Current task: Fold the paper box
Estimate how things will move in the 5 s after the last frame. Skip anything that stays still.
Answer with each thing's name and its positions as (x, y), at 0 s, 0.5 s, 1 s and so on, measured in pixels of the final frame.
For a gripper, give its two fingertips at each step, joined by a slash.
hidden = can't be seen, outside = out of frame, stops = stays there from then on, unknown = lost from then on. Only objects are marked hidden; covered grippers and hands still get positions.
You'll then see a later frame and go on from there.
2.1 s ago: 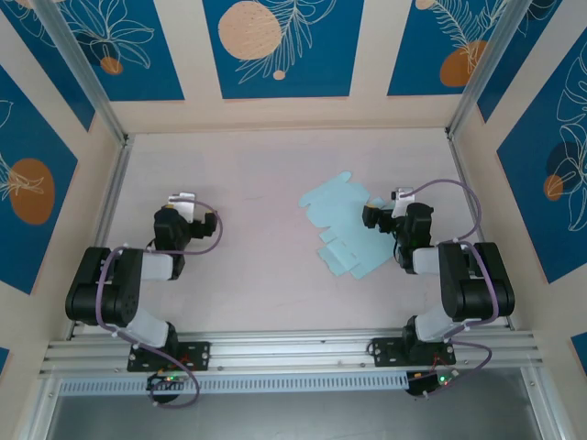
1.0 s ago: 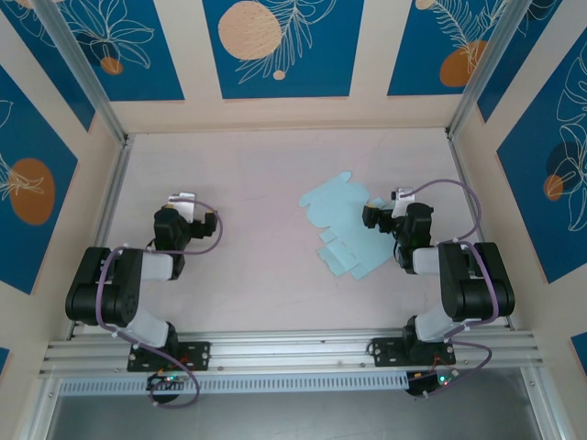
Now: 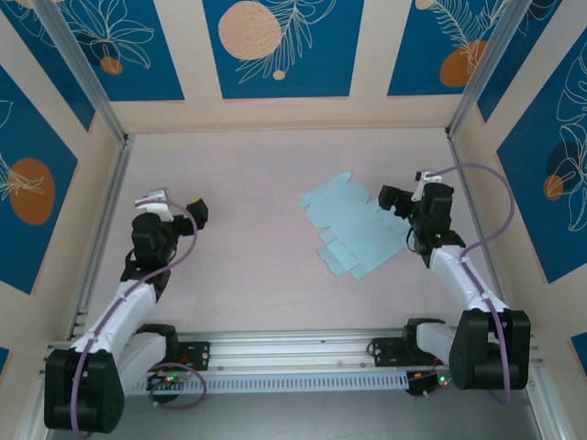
light blue paper box: (357, 225) (357, 225) (357, 225) (357, 225) (357, 225) (356, 225) (339, 223) (317, 219) (316, 219) (315, 218) (314, 210)
robot's left gripper: (169, 206)/(199, 200) (227, 223)/(255, 218) (277, 233)/(302, 233) (302, 180)/(324, 185) (310, 192)/(329, 197) (312, 194)/(327, 199) (285, 212)/(297, 214) (263, 237)/(276, 236) (263, 224)/(276, 223) (263, 230)/(276, 230) (265, 232)/(276, 231)
robot's right gripper: (388, 189)/(419, 196) (397, 196)/(423, 211) (401, 213)/(423, 231) (397, 217)/(415, 236) (398, 223)/(416, 243) (389, 230)/(408, 251) (372, 201)/(393, 218) (341, 181)/(361, 193) (359, 213)/(378, 226) (355, 223)/(372, 238) (349, 212)/(361, 225)

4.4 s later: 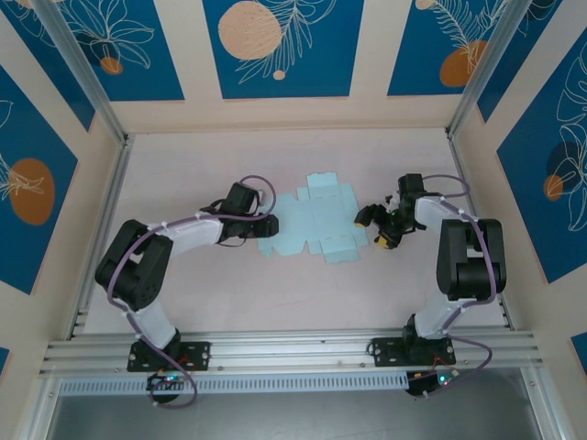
light blue paper box: (316, 219) (314, 212) (313, 204) (298, 203) (285, 200) (271, 210) (270, 223) (273, 224) (274, 223) (280, 218) (293, 208)
robot's left gripper: (263, 228)/(276, 228) (264, 233)/(276, 232) (266, 231)/(278, 230) (263, 229)/(275, 228) (239, 175)/(256, 176) (265, 148)/(274, 169) (271, 155)/(272, 175) (267, 166)/(267, 183) (262, 166)/(263, 183) (265, 176)/(265, 186) (274, 184)/(275, 185)
robot's right gripper: (357, 225)/(375, 239) (351, 216)/(364, 230) (347, 200)/(356, 208) (338, 201)/(343, 201) (326, 193)/(326, 193) (311, 188)/(311, 188) (304, 192)/(305, 191) (307, 190)/(308, 190) (309, 189)/(309, 188) (309, 188)/(310, 187) (320, 179)/(321, 179)

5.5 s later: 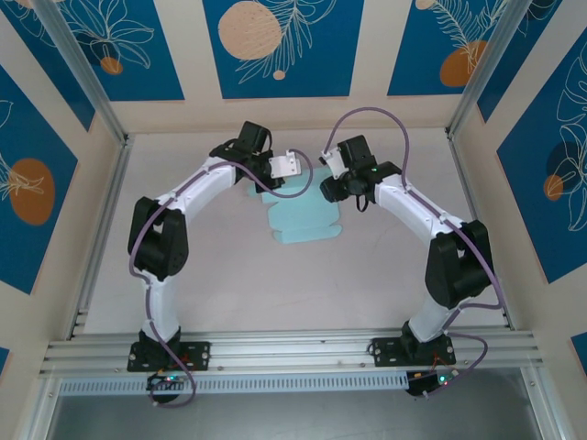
light blue paper box: (302, 202) (300, 206) (299, 204) (298, 203) (296, 205) (293, 210) stops
robot's left gripper: (285, 178)/(285, 179) (284, 183)/(284, 184) (284, 181)/(284, 182) (284, 181)/(284, 182) (284, 181)/(284, 182) (287, 182)/(288, 195) (288, 169)/(294, 184) (282, 152)/(294, 162) (283, 171)/(291, 177) (282, 178)/(291, 185) (283, 178)/(291, 186)
robot's right gripper: (328, 188)/(340, 181) (345, 158)/(360, 164) (318, 167)/(334, 176) (314, 170)/(328, 180) (311, 168)/(324, 179) (313, 171)/(319, 176) stops

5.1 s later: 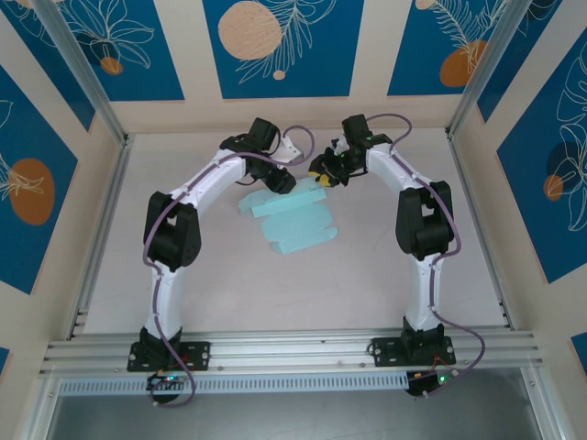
robot's left gripper: (283, 178)/(291, 186) (283, 176)/(291, 184) (282, 177)/(291, 185) (288, 180)/(297, 190) (285, 181)/(296, 197) (283, 182)/(293, 197) (283, 188)/(289, 198) stops
robot's right gripper: (309, 174)/(316, 180) (307, 175)/(316, 182) (304, 178)/(313, 184) (306, 180)/(311, 184) (305, 180)/(310, 184) (305, 180)/(310, 183) (305, 180)/(310, 183) (308, 181)/(318, 187) (328, 184)/(338, 192) (321, 194)/(332, 201) (318, 191)/(329, 197)

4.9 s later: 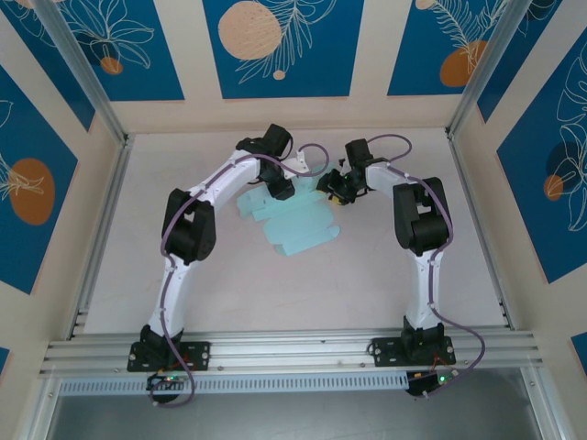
robot's right gripper: (318, 191)/(329, 198) (315, 188)/(324, 194) (312, 186)/(319, 193) (310, 182)/(315, 187) (309, 185)/(310, 187) (307, 186)/(308, 187) (316, 182)/(318, 184) (344, 147)/(347, 151) (322, 160)/(326, 164) (318, 172)/(321, 177) (308, 176)/(311, 181)

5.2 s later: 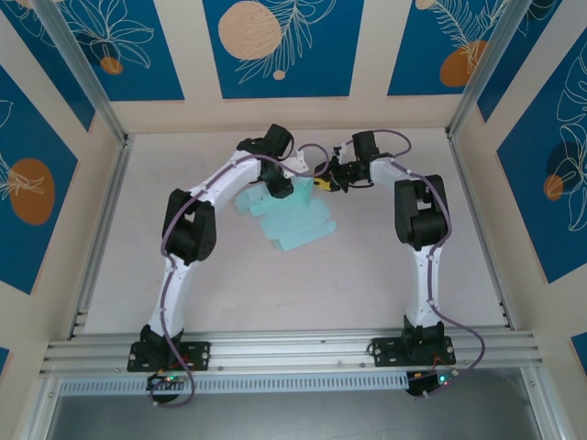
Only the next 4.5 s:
light blue paper box: (289, 210) (289, 210) (289, 209) (289, 207) (288, 205) (289, 204) (292, 209) (295, 213) (299, 217) (301, 222)
robot's left gripper: (282, 183)/(287, 192) (283, 182)/(287, 192) (283, 181)/(288, 191) (283, 180)/(287, 190) (282, 179)/(287, 189) (283, 177)/(288, 188) (285, 172)/(290, 182) (288, 176)/(293, 185) (299, 192)/(302, 201) (301, 194)/(304, 204)
robot's right gripper: (310, 178)/(314, 183) (310, 192)/(315, 195) (306, 192)/(312, 194) (306, 188)/(316, 192) (303, 186)/(312, 188) (301, 184)/(311, 184) (301, 175)/(312, 173) (303, 181)/(313, 179) (314, 199)/(325, 198) (318, 200)/(327, 199)

